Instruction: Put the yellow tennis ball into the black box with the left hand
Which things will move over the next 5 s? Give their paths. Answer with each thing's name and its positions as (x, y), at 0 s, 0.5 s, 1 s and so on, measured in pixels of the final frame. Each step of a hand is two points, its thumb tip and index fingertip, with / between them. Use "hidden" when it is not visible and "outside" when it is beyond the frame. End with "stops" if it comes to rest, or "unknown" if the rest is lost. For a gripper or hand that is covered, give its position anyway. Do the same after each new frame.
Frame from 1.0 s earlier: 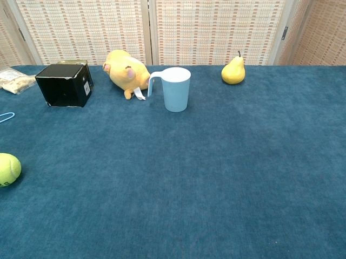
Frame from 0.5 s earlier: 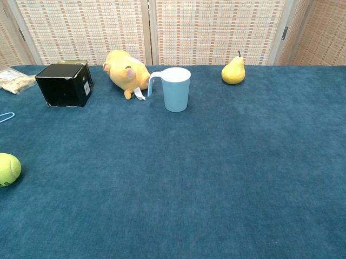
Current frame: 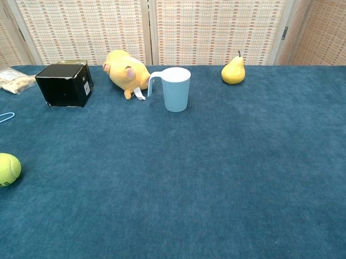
yellow tennis ball: (4, 169) (4, 169) (4, 169) (4, 169) (4, 169) (4, 169) (4, 169) (9, 161) (24, 142) (38, 122) (63, 91)
silver and black robot hand: outside outside outside outside outside outside outside (12, 189)/(5, 185) (31, 168)/(23, 166) (50, 142)/(42, 142) (66, 115)/(60, 111)

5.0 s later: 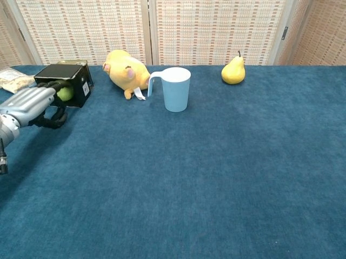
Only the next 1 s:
silver and black robot hand: (65, 115)/(58, 112) (73, 116)/(77, 94) (70, 118)/(76, 95)

